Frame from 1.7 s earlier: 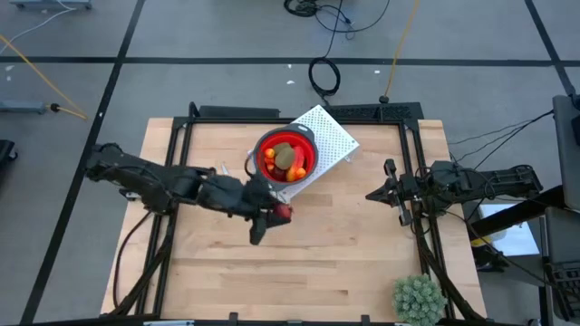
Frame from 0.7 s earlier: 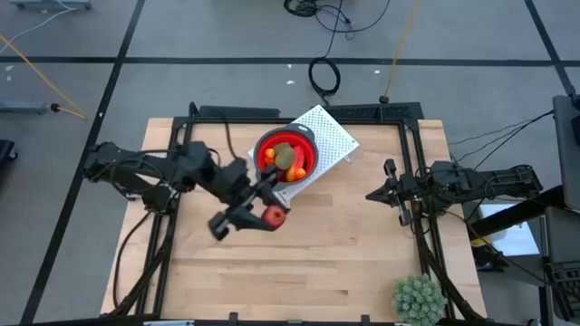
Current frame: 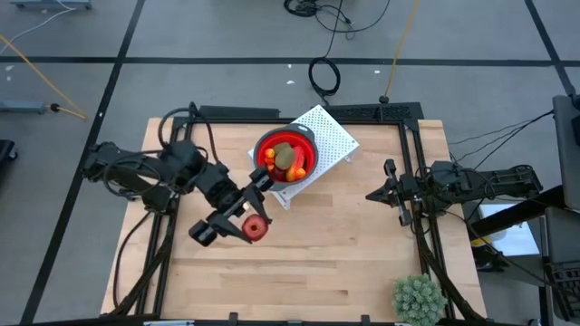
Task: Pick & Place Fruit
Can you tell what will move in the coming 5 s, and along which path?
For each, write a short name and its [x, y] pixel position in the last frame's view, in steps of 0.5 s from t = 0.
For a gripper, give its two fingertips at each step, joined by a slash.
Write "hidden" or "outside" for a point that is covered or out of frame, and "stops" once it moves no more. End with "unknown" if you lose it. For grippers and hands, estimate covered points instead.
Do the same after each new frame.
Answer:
red apple: [255, 227] [273, 197] [285, 176] [288, 168] [292, 160] [296, 153] [298, 145] [292, 137] [279, 133] [275, 139] [274, 140]
robot's left gripper: [266, 225]/[250, 240] [297, 200]/[294, 217] [283, 157]/[288, 172] [283, 147]/[292, 158] [286, 147]/[295, 159] [295, 143]/[304, 155] [302, 136]/[310, 147] [294, 129]/[301, 139] [281, 128]/[288, 136] [275, 133]/[282, 140] [276, 135]/[283, 141]

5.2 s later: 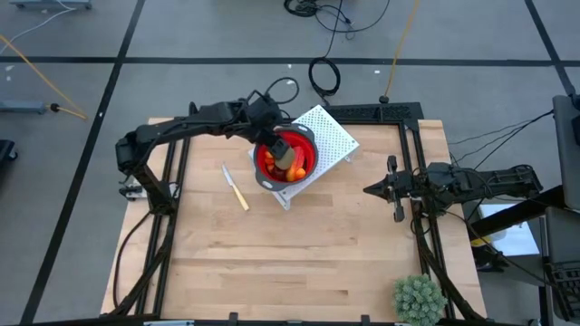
robot's left gripper: [276, 138]/[283, 144] [275, 138]/[283, 145] [269, 123]/[280, 132] [220, 151]/[231, 157] [209, 172]/[221, 176] [222, 187]/[232, 186] [229, 194]/[239, 191] [236, 197]/[246, 194] [235, 197]/[245, 194] [237, 201]/[243, 199] [238, 209]/[242, 207]

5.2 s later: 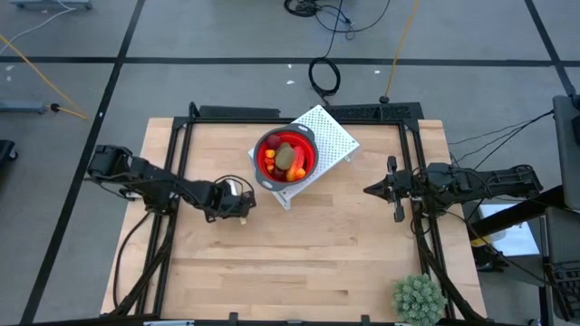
knife with cream handle: [237, 199] [237, 201] [245, 207] [251, 210] stops
robot's left gripper: [238, 211]/[242, 209] [240, 212]/[244, 211] [233, 211]/[237, 210] [234, 212]/[238, 211] [251, 220]/[256, 219] [250, 226]/[255, 225] [250, 226]/[254, 225] [249, 225]/[254, 224] [246, 223]/[251, 222] [241, 223]/[256, 221] [236, 229]/[255, 230]
robot's right gripper: [363, 191]/[363, 191] [363, 191]/[363, 191] [363, 191]/[363, 191] [363, 190]/[363, 190] [359, 192]/[359, 192] [358, 192]/[358, 192] [358, 193]/[358, 193] [358, 194]/[358, 194] [360, 202]/[360, 202] stops

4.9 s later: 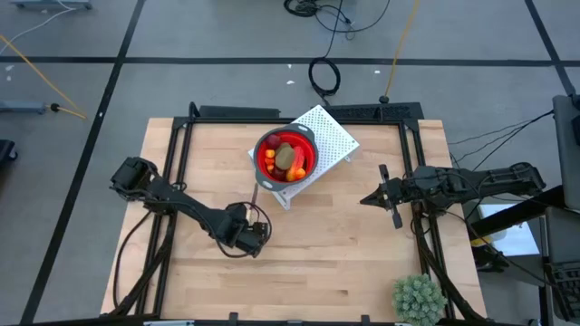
knife with cream handle: [253, 211] [252, 211] [247, 216] [246, 221] [258, 230] [285, 242] [305, 217] [314, 197] [316, 190] stops
robot's left gripper: [237, 229]/[256, 230] [242, 232]/[254, 234] [245, 233]/[248, 234] [240, 241]/[243, 241] [252, 251]/[255, 251] [278, 269]/[280, 270] [299, 250]/[300, 251] [311, 224]/[312, 226] [312, 220]/[314, 222] stops
robot's right gripper: [360, 202]/[360, 202] [360, 202]/[360, 202] [360, 202]/[360, 202] [360, 202]/[360, 202] [360, 202]/[360, 202] [363, 213]/[363, 213] [357, 225]/[356, 224] [344, 223]/[337, 210] [326, 216]/[317, 197] [320, 217]/[310, 199] [311, 221]/[300, 203]

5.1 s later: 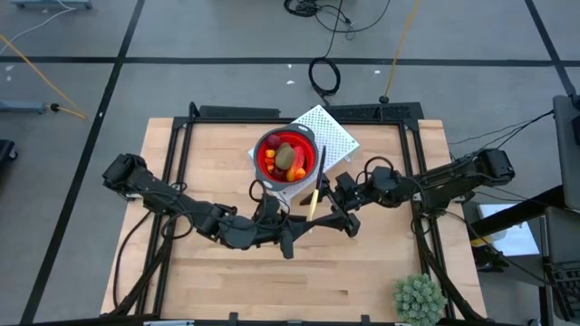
knife with cream handle: [316, 190] [317, 189] [321, 192] [324, 191] [333, 184] [341, 162] [338, 143] [334, 136] [335, 135] [335, 133] [330, 127]
robot's left gripper: [312, 219]/[314, 222] [312, 219]/[314, 222] [312, 218]/[314, 221] [311, 215]/[316, 224] [291, 207]/[298, 221] [281, 212]/[289, 225] [275, 215]/[283, 228] [275, 210]/[283, 224] [273, 212]/[276, 227] [259, 209]/[260, 223] [256, 211]/[256, 224]
robot's right gripper: [311, 221]/[300, 203] [309, 216]/[303, 206] [308, 213]/[305, 209] [311, 212]/[308, 208] [322, 203]/[321, 200] [333, 180]/[333, 177] [335, 161]/[337, 158] [336, 151]/[338, 149] [339, 153]/[341, 151] [337, 147]/[340, 145] [331, 140]/[334, 138]

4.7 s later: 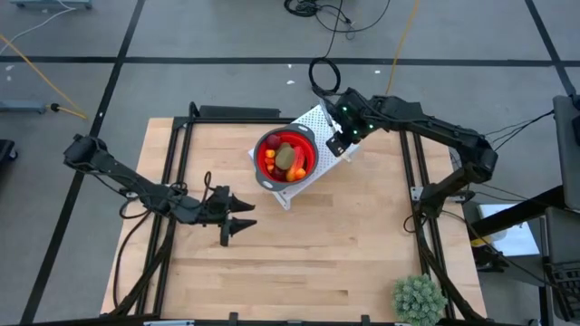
robot's right gripper: [333, 145]/[336, 143] [331, 139]/[334, 137] [335, 147]/[337, 145] [335, 149]/[337, 147] [337, 153]/[340, 150] [335, 152]/[338, 149] stops

